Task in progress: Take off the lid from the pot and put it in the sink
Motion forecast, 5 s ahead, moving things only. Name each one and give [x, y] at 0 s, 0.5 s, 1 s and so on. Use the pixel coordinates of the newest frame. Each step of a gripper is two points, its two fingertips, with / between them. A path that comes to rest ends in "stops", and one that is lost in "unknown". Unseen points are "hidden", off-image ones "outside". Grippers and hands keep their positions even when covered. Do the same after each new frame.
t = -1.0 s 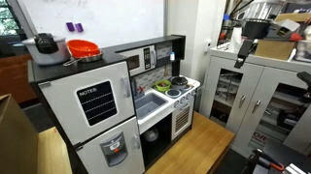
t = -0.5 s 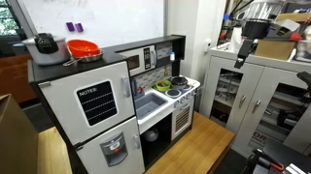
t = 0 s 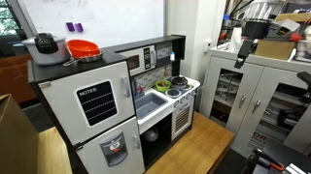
gripper: [239, 65]/[237, 67] [239, 65]/[237, 67] [239, 65]/[237, 67] [231, 64]/[227, 67] [209, 56]/[201, 61] [206, 56]/[197, 59] [198, 66]/[189, 69] [194, 70]/[184, 74] [196, 67]/[187, 70] [190, 70]/[182, 73] [188, 73]/[180, 77]

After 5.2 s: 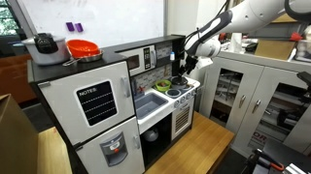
black pot lid: [179, 80] [179, 80] [179, 80] [179, 80] [179, 80] [179, 80] [179, 79] [175, 80] [170, 85] [165, 92] [158, 100]
gripper: [188, 74]/[180, 77] [188, 74]/[180, 78] [186, 75]/[179, 78] [184, 76]/[177, 80] [182, 76]/[177, 79] [181, 77]/[178, 78] [180, 75]/[178, 76] [181, 73]/[178, 74] [169, 81]/[167, 82] [167, 86]/[166, 88] [158, 97]/[157, 99]

